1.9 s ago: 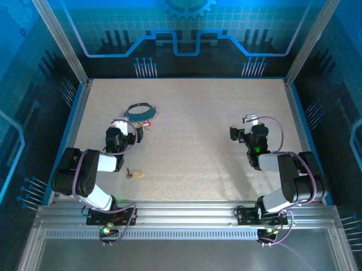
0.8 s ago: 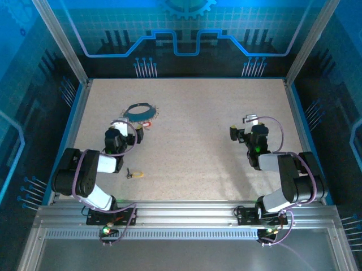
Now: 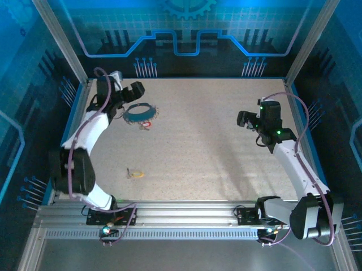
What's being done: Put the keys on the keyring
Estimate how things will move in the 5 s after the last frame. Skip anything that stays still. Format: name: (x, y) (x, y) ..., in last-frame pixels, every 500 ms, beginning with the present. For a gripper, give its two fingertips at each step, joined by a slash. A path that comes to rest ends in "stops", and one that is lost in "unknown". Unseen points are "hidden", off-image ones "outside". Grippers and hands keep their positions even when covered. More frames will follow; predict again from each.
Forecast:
metal keyring plate: (140, 113) (140, 113) (154, 117) (174, 137) (177, 141) stops
key with red tag: (146, 125) (146, 125) (148, 130) (159, 144) hidden hidden hidden hidden hidden hidden hidden
robot's left gripper: (125, 94)/(141, 87) (142, 108)/(157, 102) (159, 116)/(175, 113) (182, 139)/(197, 137) (135, 116)/(149, 107) (106, 149)/(116, 132) (106, 157)/(115, 139) (107, 159)/(116, 142) (108, 160)/(116, 142) (108, 160)/(117, 142) (110, 161)/(118, 144)
robot's right gripper: (243, 116)/(264, 120) (229, 127)/(249, 128) (231, 128)/(251, 129) (230, 138)/(248, 139) (185, 166)/(195, 158) (139, 184)/(141, 174) (131, 180)/(129, 169) (134, 177)/(133, 173) (133, 178)/(133, 175) (135, 178)/(134, 178) (136, 176)/(135, 170)

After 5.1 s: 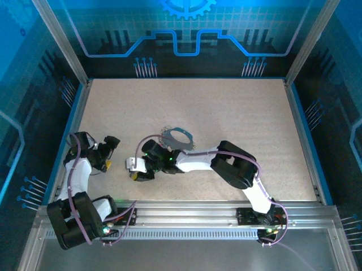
key with yellow tag: (135, 174) hidden hidden hidden hidden hidden hidden hidden (191, 180) (192, 183) (192, 184)
robot's left gripper: (110, 161)/(118, 144) (111, 161)/(118, 144) (111, 161)/(119, 144) (111, 161)/(119, 144) (111, 161)/(119, 144) (111, 161)/(119, 144) (111, 161)/(119, 144) (115, 159)/(122, 142) (123, 157)/(132, 142) (128, 157)/(138, 142) (127, 157)/(138, 142)
robot's right gripper: (133, 178)/(133, 172) (134, 181)/(134, 175) (134, 178)/(134, 177) (135, 178)/(135, 175) (134, 179)/(134, 176) (135, 176)/(135, 174) (137, 174)/(137, 174) (147, 168)/(147, 167) (179, 172)/(180, 172) (198, 178)/(199, 178) (194, 181)/(194, 180)

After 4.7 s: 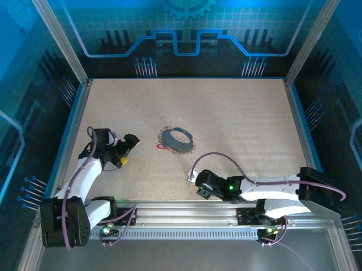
robot's left gripper: (128, 157)/(138, 142) (128, 157)/(138, 142) (128, 157)/(138, 142) (128, 158)/(138, 143) (128, 158)/(139, 144) (127, 148)/(139, 135) (125, 150)/(139, 139) stops
robot's right gripper: (198, 181)/(198, 180) (192, 181)/(192, 181) (190, 179)/(190, 179) (188, 178)/(188, 177) (188, 178)/(191, 174) (189, 151)/(194, 146) (176, 153)/(181, 151) (174, 149)/(179, 147) (178, 152)/(182, 150) (179, 149)/(181, 148) (177, 151)/(181, 149)

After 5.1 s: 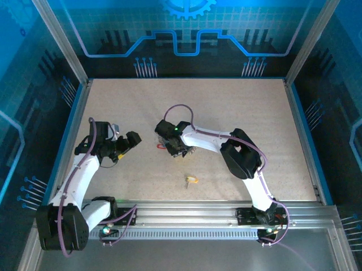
metal keyring plate: (177, 141) (177, 141) (177, 141) (177, 141) (177, 141) (177, 141) (177, 141) (177, 141) (177, 141) (178, 139) (175, 152)
key with red tag: (162, 147) (162, 147) (162, 147) (162, 147) (162, 147) (162, 147) (162, 147) (162, 147) (162, 147) (169, 149) (176, 164)
robot's left gripper: (125, 152)/(139, 141) (125, 152)/(139, 141) (125, 152)/(139, 141) (125, 152)/(139, 141) (125, 152)/(139, 141) (125, 152)/(139, 141) (125, 152)/(139, 141) (125, 152)/(139, 141) (125, 152)/(139, 141) (127, 141)/(139, 132) (140, 130)/(149, 133)
robot's right gripper: (177, 152)/(181, 150) (178, 153)/(181, 152) (178, 153)/(182, 151) (178, 152)/(182, 150) (177, 150)/(182, 148) (178, 149)/(182, 148) (179, 148)/(180, 147) (179, 149)/(180, 148) (180, 149)/(180, 149) (183, 146)/(184, 146) (182, 150)/(182, 149)

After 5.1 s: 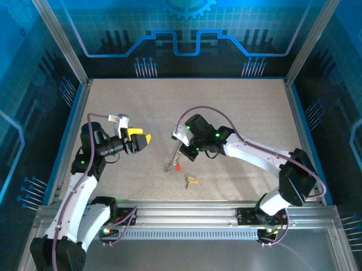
metal keyring plate: (175, 154) (170, 154) (169, 160) (163, 159) (161, 160) (162, 155) (161, 150) (160, 150) (159, 152) stops
key with red tag: (178, 167) (182, 162) (182, 165) (176, 166) (176, 166) (177, 161) (177, 156) (175, 156) (175, 159) (175, 161) hidden
robot's left gripper: (143, 131)/(150, 135) (159, 149)/(160, 155) (159, 159)/(160, 164) (160, 160)/(161, 166) (159, 161)/(160, 171) (157, 152)/(161, 166) (158, 145)/(162, 155) (164, 145)/(167, 155) (168, 147)/(168, 153) (169, 151)/(169, 155) (169, 152)/(169, 155)
robot's right gripper: (181, 149)/(182, 149) (177, 150)/(177, 150) (171, 153)/(171, 152) (166, 156)/(166, 155) (163, 157)/(163, 157) (166, 152)/(166, 151) (165, 144)/(165, 144) (163, 141)/(163, 141) (165, 143)/(165, 143) (170, 145)/(170, 145) (170, 144)/(170, 143)

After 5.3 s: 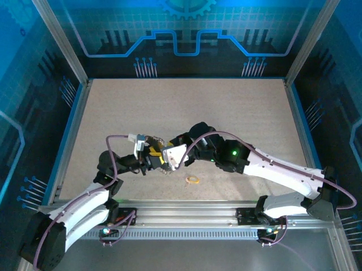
robot's right gripper: (170, 145)/(170, 145) (170, 150)/(170, 149) (171, 149)/(171, 149) (175, 147)/(175, 146) (174, 144)/(174, 143) (183, 151)/(182, 141) (176, 157)/(176, 147) (172, 150)/(173, 145) (173, 149)/(174, 145) (173, 149)/(175, 142) (173, 146)/(174, 143)

